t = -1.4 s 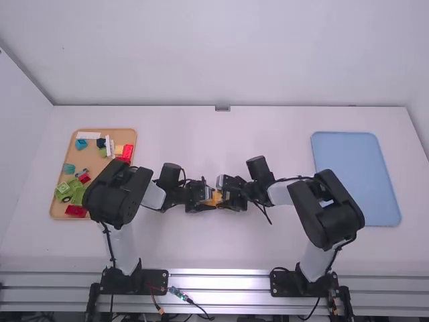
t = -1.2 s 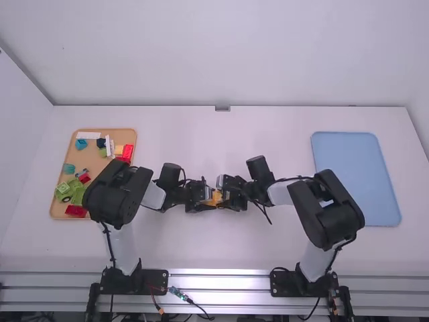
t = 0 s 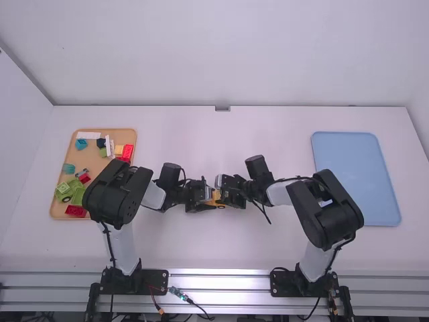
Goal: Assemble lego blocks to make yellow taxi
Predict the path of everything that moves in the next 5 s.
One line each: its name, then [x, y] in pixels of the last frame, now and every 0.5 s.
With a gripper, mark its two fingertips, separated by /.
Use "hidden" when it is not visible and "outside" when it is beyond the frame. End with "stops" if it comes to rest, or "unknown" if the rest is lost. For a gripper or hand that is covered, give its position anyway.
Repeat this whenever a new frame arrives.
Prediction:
robot's left gripper: [215, 191]/[215, 205] [215, 191]/[215, 205] [215, 191]/[215, 205] [215, 191]/[215, 205] [215, 191]/[215, 205] [215, 192]/[215, 206] [214, 191]/[215, 205] [214, 192]/[215, 207] [213, 187]/[216, 211] [199, 191]/[201, 213] [172, 153]/[185, 172]
robot's right gripper: [216, 201]/[217, 189] [217, 203]/[218, 183] [219, 192]/[219, 192] [215, 195]/[215, 195] [219, 195]/[219, 195] [218, 197]/[218, 197] [222, 193]/[222, 193] [245, 198]/[248, 190] [254, 205]/[267, 184] [253, 202]/[266, 180] [252, 201]/[265, 179]

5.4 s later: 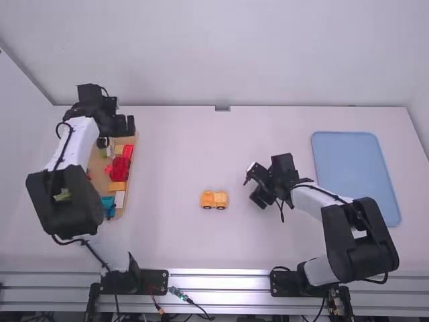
robot's left gripper: [108, 130]/[134, 128] [101, 137]/[127, 133] [111, 138]/[126, 136] [114, 148]/[127, 147] [110, 148]/[123, 147] [112, 151]/[123, 150] [113, 152]/[123, 151] [116, 151]/[121, 150] [115, 144]/[120, 143] [149, 153]/[155, 154] [176, 185]/[182, 185]
robot's right gripper: [251, 196]/[264, 175] [248, 196]/[261, 174] [248, 196]/[261, 174] [248, 194]/[261, 173] [248, 194]/[261, 172] [248, 194]/[261, 172] [248, 194]/[261, 172] [248, 194]/[261, 172] [246, 189]/[261, 168] [243, 184]/[258, 163] [249, 174]/[269, 159]

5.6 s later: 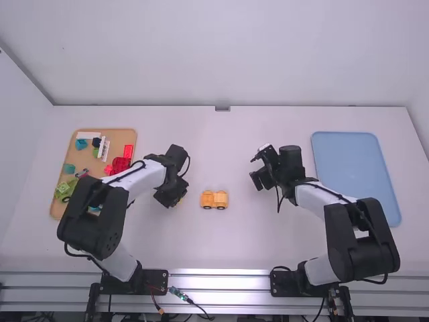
robot's left gripper: [174, 203]/[179, 198] [178, 207]/[178, 201] [178, 202]/[178, 196] [179, 202]/[178, 194] [181, 211]/[180, 186] [172, 192]/[188, 172] [159, 167]/[184, 175] [185, 181]/[183, 206] [185, 181]/[183, 209] [184, 177]/[185, 204] [182, 181]/[183, 204]
robot's right gripper: [250, 174]/[271, 159] [250, 174]/[271, 160] [250, 174]/[271, 160] [250, 174]/[271, 159] [250, 174]/[271, 160] [250, 174]/[271, 160] [250, 174]/[271, 160] [250, 174]/[271, 160] [239, 188]/[251, 166] [224, 206]/[227, 179] [218, 210]/[219, 184]

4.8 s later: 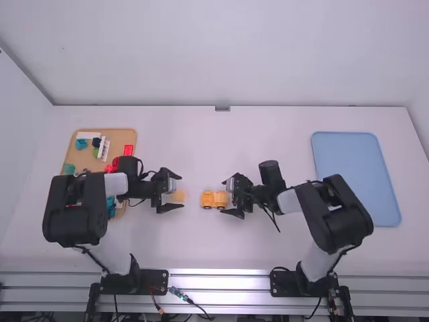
yellow lego brick: [179, 197] [179, 197] [179, 197] [180, 196] [181, 195] [182, 193] [191, 189] [205, 196] [207, 197] stops
robot's left gripper: [182, 178]/[184, 204] [181, 184]/[181, 205] [180, 189]/[180, 202] [180, 191]/[180, 202] [180, 192]/[180, 196] [182, 190]/[182, 195] [193, 183]/[193, 189] [205, 192]/[205, 197] stops
robot's right gripper: [221, 211]/[222, 184] [218, 210]/[219, 185] [217, 210]/[220, 185] [217, 210]/[220, 185] [217, 210]/[220, 185] [218, 210]/[220, 185] [216, 212]/[219, 187] [213, 208]/[214, 191] stops

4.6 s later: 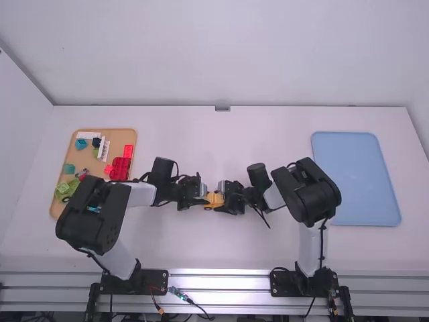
robot's left gripper: [209, 195]/[209, 200] [207, 193]/[207, 198] [209, 195]/[209, 200] [210, 193]/[210, 204] [209, 194]/[209, 199] [209, 197]/[209, 197] [212, 199]/[212, 199] [214, 196]/[214, 196] [214, 168]/[215, 194] [183, 153]/[194, 178] [158, 149]/[176, 165]
robot's right gripper: [215, 207]/[215, 193] [215, 207]/[215, 193] [215, 208]/[215, 194] [214, 208]/[214, 194] [214, 209]/[214, 195] [214, 209]/[214, 195] [216, 207]/[216, 193] [217, 205]/[218, 191] [214, 209]/[214, 194] [217, 210]/[219, 188] [236, 211]/[242, 187]

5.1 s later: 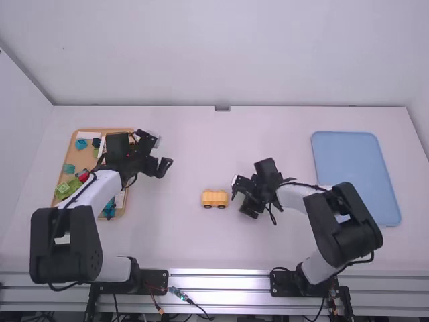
robot's left gripper: [151, 149]/[172, 161] [121, 175]/[146, 167] [119, 185]/[139, 167] [106, 193]/[118, 170] [110, 198]/[118, 174] [107, 198]/[119, 175] [104, 198]/[115, 180] [106, 199]/[115, 184] [111, 195]/[118, 182] [115, 194]/[120, 182] [115, 191]/[119, 184]
robot's right gripper: [240, 210]/[247, 187] [248, 197]/[260, 174] [247, 192]/[260, 169] stops

